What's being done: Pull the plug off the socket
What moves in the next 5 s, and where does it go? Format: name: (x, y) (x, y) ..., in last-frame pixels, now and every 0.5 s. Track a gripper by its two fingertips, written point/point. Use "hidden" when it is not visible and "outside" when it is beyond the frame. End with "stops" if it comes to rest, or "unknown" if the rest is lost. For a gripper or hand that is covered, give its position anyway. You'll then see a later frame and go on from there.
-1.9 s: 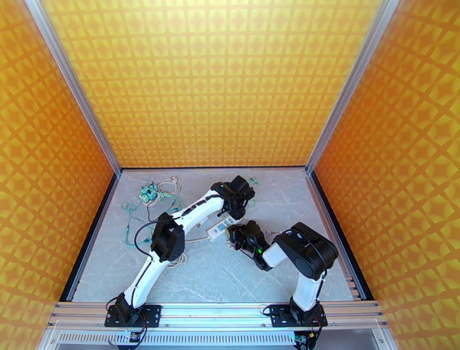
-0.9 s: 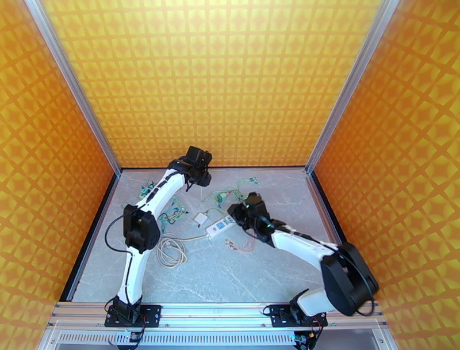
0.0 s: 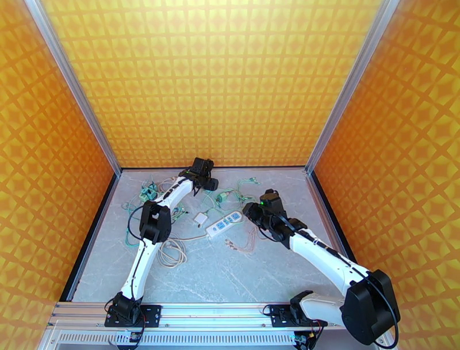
white power strip: (224, 225) (224, 225) (224, 225) (224, 225) (224, 225) (224, 225) (226, 224) (245, 219) (271, 213) (280, 212) (280, 212)
round pink socket with teal plugs: (149, 197) (149, 197) (149, 197) (149, 197) (154, 201) (161, 206) (163, 208) (166, 210) (178, 218) (191, 226) (191, 227)
light green plug: (151, 194) hidden (151, 194) (151, 195) (157, 199) (164, 203) (166, 205) (169, 208) (181, 215) (192, 222) (191, 223)
white square charger: (201, 218) (201, 218) (201, 218) (201, 218) (201, 218) (201, 218) (201, 218) (204, 220) (216, 225) (229, 229) (231, 229)
left gripper: (215, 181)/(213, 190) (200, 173)/(199, 183) (170, 172)/(171, 183) (157, 176)/(158, 186) (164, 183)/(164, 192) (170, 189)/(171, 198) (172, 190)/(173, 199) (175, 192)/(175, 202) (186, 199)/(187, 209) (198, 206)/(199, 216) (194, 210)/(195, 222)
right gripper: (244, 212)/(248, 205) (229, 210)/(233, 200) (219, 211)/(223, 200) (218, 212)/(222, 201) (217, 213)/(221, 202) (209, 220)/(212, 209) (197, 232)/(200, 223) (221, 227)/(224, 220) (250, 221)/(253, 214) (253, 219)/(256, 210) (237, 217)/(240, 207)

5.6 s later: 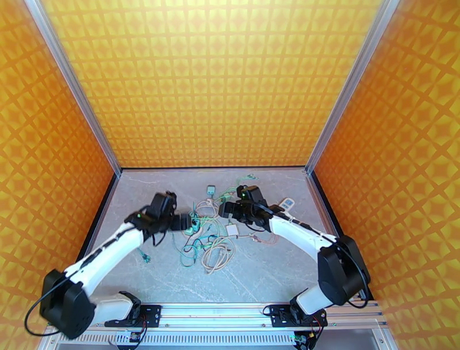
left gripper: (189, 215)/(189, 228) (194, 229)/(193, 242) (194, 225)/(192, 237) (192, 224)/(190, 236) stops
right gripper: (219, 215)/(222, 204) (214, 215)/(217, 203) (209, 217)/(212, 204) (206, 213)/(208, 201) (199, 213)/(201, 203) (197, 215)/(197, 206) (196, 218)/(197, 208) (195, 220)/(196, 210) (196, 222)/(196, 213) stops

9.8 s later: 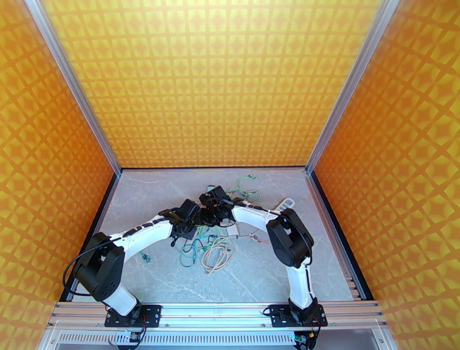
left gripper: (192, 228)/(188, 235) (188, 225)/(187, 232) (185, 225)/(185, 232) (190, 223)/(189, 231) (212, 232)/(209, 240) (240, 252)/(235, 258) (258, 264)/(251, 272) (256, 248)/(248, 260) (221, 224)/(215, 238) (197, 217)/(194, 231) (189, 221)/(187, 233)
right gripper: (195, 224)/(195, 216) (194, 224)/(194, 216) (199, 222)/(199, 213) (216, 211)/(218, 200) (241, 208)/(244, 197) (263, 215)/(267, 203) (268, 224)/(274, 212) (263, 226)/(269, 213) (249, 228)/(255, 216) (221, 227)/(224, 214) (205, 225)/(207, 212)

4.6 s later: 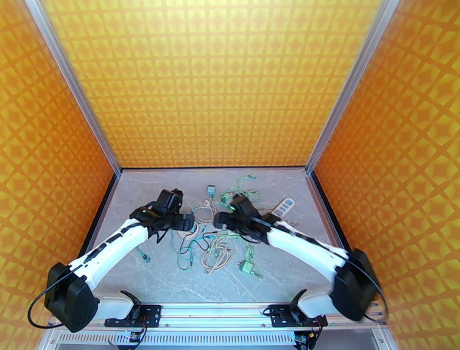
left gripper: (193, 216)/(190, 230) (189, 222)/(186, 234) (188, 222)/(185, 233) (188, 220)/(185, 230) (188, 222)/(186, 231) (189, 225)/(188, 233) stops
right gripper: (214, 226)/(217, 213) (203, 225)/(205, 212) (198, 224)/(199, 211) (198, 225)/(199, 212) (199, 225)/(200, 213) (199, 224)/(200, 214) (198, 225)/(199, 215) stops

